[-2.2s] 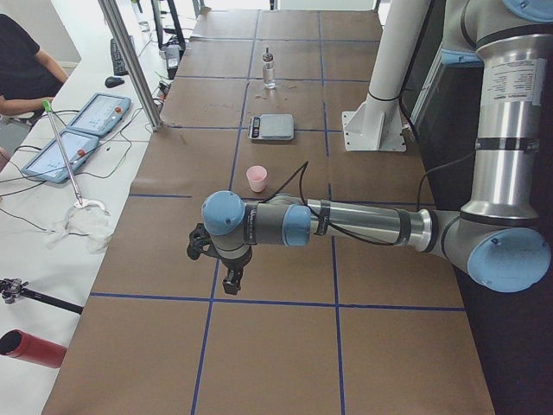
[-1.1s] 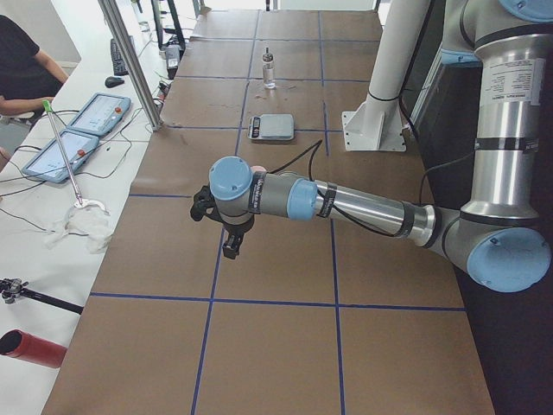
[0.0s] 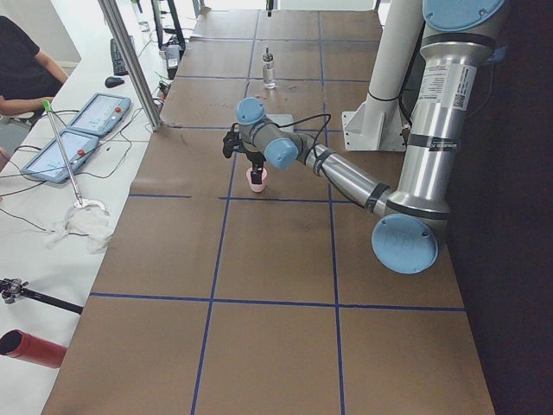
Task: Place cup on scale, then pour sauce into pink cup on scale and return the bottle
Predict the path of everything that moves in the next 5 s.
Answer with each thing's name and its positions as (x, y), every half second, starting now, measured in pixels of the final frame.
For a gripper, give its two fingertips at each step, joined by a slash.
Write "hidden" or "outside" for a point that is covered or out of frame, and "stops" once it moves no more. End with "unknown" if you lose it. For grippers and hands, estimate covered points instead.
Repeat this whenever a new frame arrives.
pink cup: (257, 178) (257, 178) (257, 178) (257, 177) (258, 169) (260, 132) (263, 113) (269, 113) (272, 114) stops
robot's left gripper: (260, 184)/(264, 163) (261, 185)/(264, 166) (259, 192)/(262, 175) (257, 192)/(260, 181) (259, 173)/(260, 173) (262, 128)/(262, 127) (268, 117)/(268, 116) (273, 117)/(273, 117) (275, 119)/(275, 118) (276, 120)/(276, 114) (273, 108)/(273, 97)

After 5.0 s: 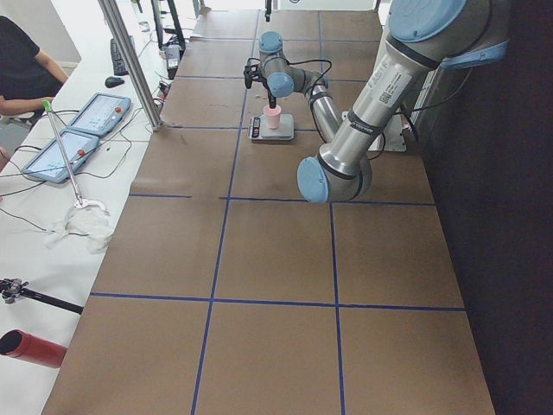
robot's left gripper: (274, 108)/(274, 97) (268, 118)/(269, 106) (261, 123)/(262, 111) (256, 125)/(256, 113) (246, 147)/(249, 135) (242, 157)/(246, 144) stops
robot's right gripper: (271, 24)/(270, 20) (271, 36)/(271, 34) (282, 48)/(280, 45) (295, 69)/(293, 60) (289, 74)/(288, 65) (285, 78)/(285, 69) (274, 79)/(275, 70) (268, 77)/(270, 68) (268, 76)/(269, 67) (266, 76)/(268, 66) (263, 75)/(265, 66)

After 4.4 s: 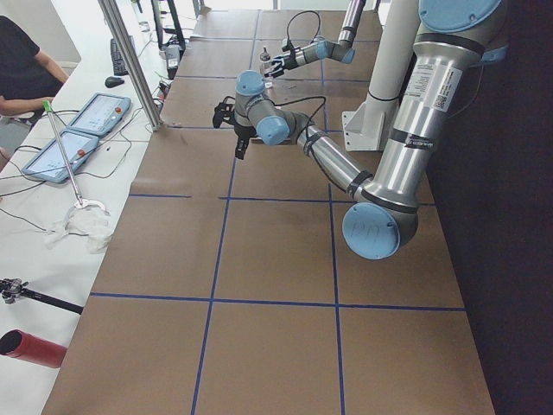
robot's right gripper: (267, 76)/(269, 67) (263, 75)/(266, 65) (262, 77)/(264, 67) (260, 74)/(260, 66) (260, 69)/(260, 60) (262, 71)/(261, 59) (264, 77)/(262, 64) stops

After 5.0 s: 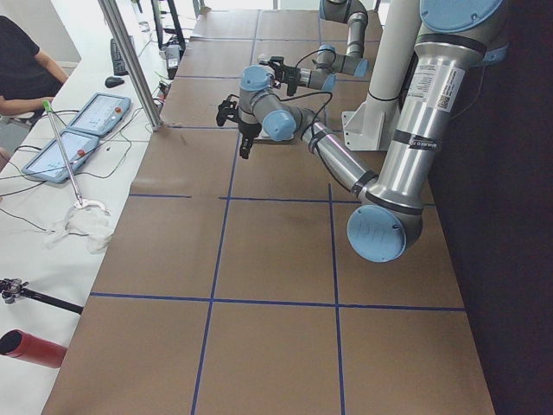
clear glass sauce bottle: (270, 76) (270, 76) (270, 76) (270, 76) (271, 73) (274, 71) (279, 68) (279, 67) (278, 66) stops
robot's right gripper: (261, 77)/(262, 64) (261, 75)/(262, 63) (261, 75)/(262, 63) (260, 74)/(261, 63) (262, 76)/(263, 62) (266, 80)/(267, 66) (271, 78)/(271, 68) (274, 72)/(274, 65) (275, 74)/(275, 67) (273, 71)/(273, 64) (271, 70)/(271, 64)

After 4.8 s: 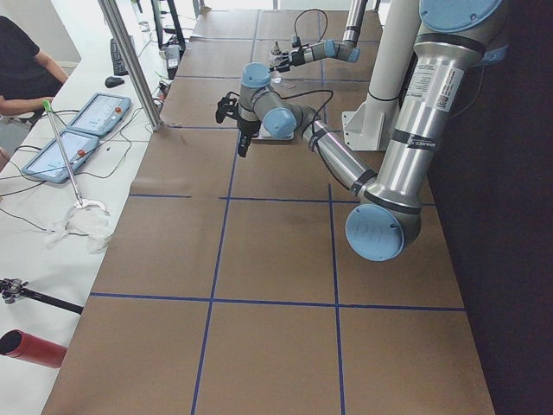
robot's right gripper: (272, 70)/(272, 64) (268, 70)/(268, 63) (267, 70)/(267, 63) (267, 71)/(268, 65) (268, 72)/(269, 65) (269, 73)/(270, 66) (271, 74)/(273, 65) (275, 76)/(276, 67) (283, 76)/(283, 67) (291, 76)/(291, 67) (295, 62)/(294, 54)

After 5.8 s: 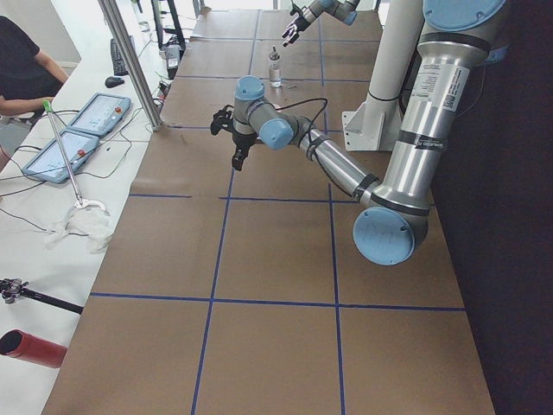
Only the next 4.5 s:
robot's left gripper: (239, 171)/(245, 158) (212, 222)/(222, 206) (205, 276)/(218, 250) (221, 297)/(232, 268) (226, 291)/(236, 261) (230, 289)/(239, 260) (238, 294)/(246, 264) (237, 290)/(245, 260) (239, 293)/(247, 263) (241, 297)/(248, 267)
robot's right gripper: (286, 47)/(285, 39) (273, 32)/(273, 25) (270, 15)/(270, 9) (277, 11)/(276, 7) (279, 12)/(277, 7) (279, 10)/(277, 4) (283, 11)/(281, 6) stops

